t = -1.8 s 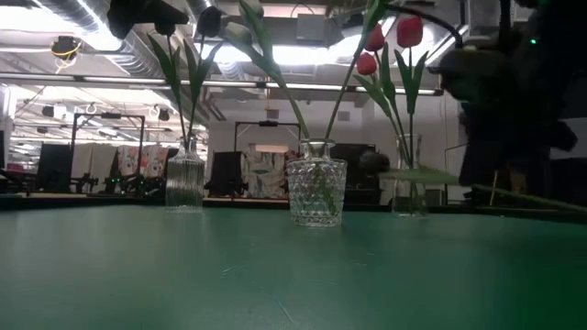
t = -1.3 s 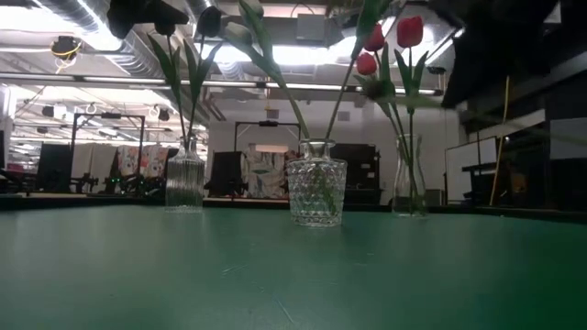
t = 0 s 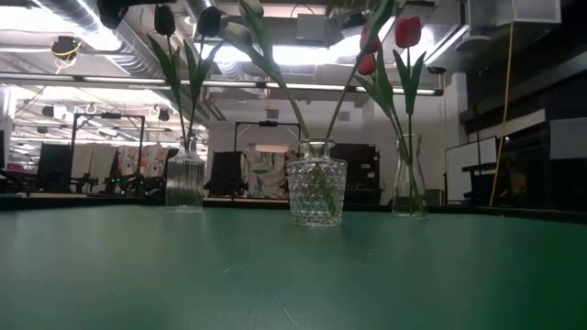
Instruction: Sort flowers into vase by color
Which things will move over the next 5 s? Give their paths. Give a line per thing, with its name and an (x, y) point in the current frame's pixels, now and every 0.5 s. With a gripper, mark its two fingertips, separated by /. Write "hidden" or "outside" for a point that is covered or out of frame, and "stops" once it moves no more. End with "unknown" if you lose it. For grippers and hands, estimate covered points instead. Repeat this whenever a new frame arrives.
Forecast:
black tulip with green stem: hidden hidden hidden (184, 5) (187, 9) (196, 18) (205, 26) (193, 23) (183, 27) (188, 29) (196, 31)
robot's right gripper: outside outside outside outside outside outside (205, 0)/(205, 0) outside outside outside outside

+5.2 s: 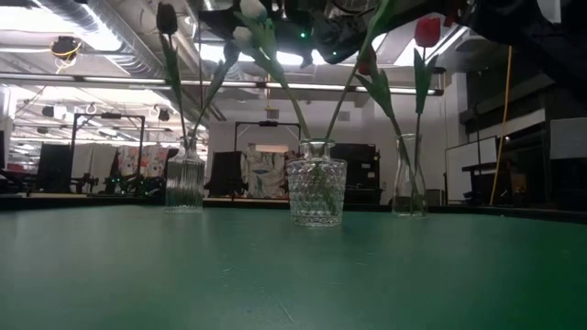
black tulip with green stem: (199, 32) (200, 36) (204, 39) (214, 40) (212, 47) (215, 46) (220, 46) (221, 47) (208, 58) (196, 60) (195, 60)
robot's right gripper: (201, 9)/(201, 9) (194, 16)/(194, 16) outside (218, 20)/(218, 20) (214, 49)/(214, 49) (217, 35)/(217, 35) (221, 33)/(221, 33) (224, 57)/(224, 57) (207, 60)/(207, 60) (200, 36)/(200, 36) (204, 60)/(204, 60)

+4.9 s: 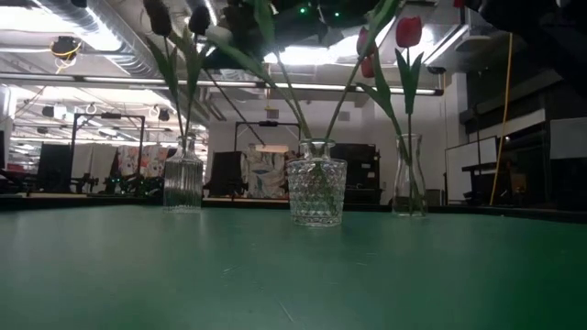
black tulip with green stem: (194, 60) (200, 60) (205, 60) (207, 59) (194, 53) (194, 50) (191, 50) (185, 52) (188, 57) (187, 58) (181, 66)
robot's right gripper: (204, 61)/(204, 61) (211, 57)/(211, 57) (216, 74)/(216, 74) (226, 80)/(226, 80) (200, 59)/(200, 59) (193, 28)/(193, 28) (192, 9)/(192, 9) (191, 19)/(191, 19) (190, 30)/(190, 30) (190, 31)/(190, 31) (184, 36)/(184, 36)

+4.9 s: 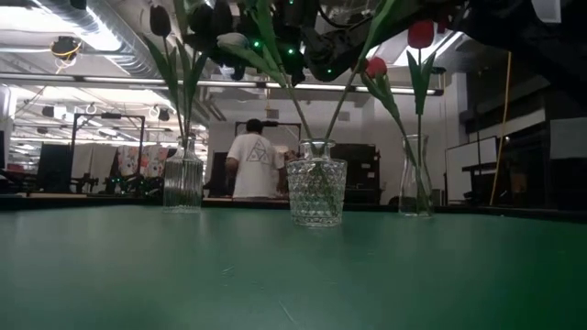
black tulip with green stem: (182, 64) (178, 73) (179, 77) (181, 81) (187, 84) (193, 87) stops
robot's right gripper: (186, 34)/(186, 34) (182, 48)/(182, 48) (182, 56)/(182, 57) (180, 61)/(185, 67) (183, 43)/(190, 54) (199, 19)/(205, 31) (196, 19)/(201, 31) outside outside outside outside

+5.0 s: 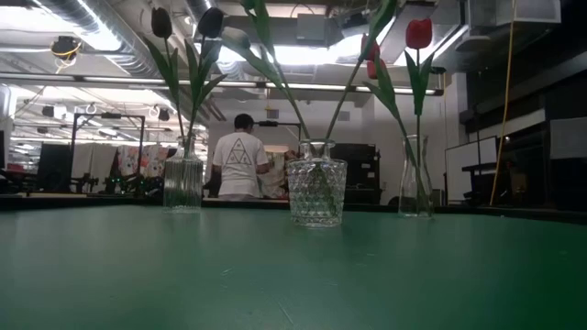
robot's left gripper: outside outside outside outside outside outside (114, 15)/outside (121, 25)/outside (76, 36)/outside outside outside
robot's right gripper: outside outside outside outside outside outside outside outside outside outside (535, 9)/(505, 13)

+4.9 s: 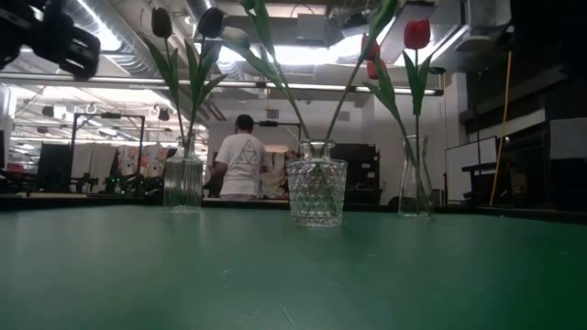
robot's left gripper: outside outside outside outside outside (63, 32)/outside stops
robot's right gripper: outside (528, 61)/(498, 57) (461, 104)/(450, 103) (473, 89)/(456, 89) (483, 63)/(464, 63) stops

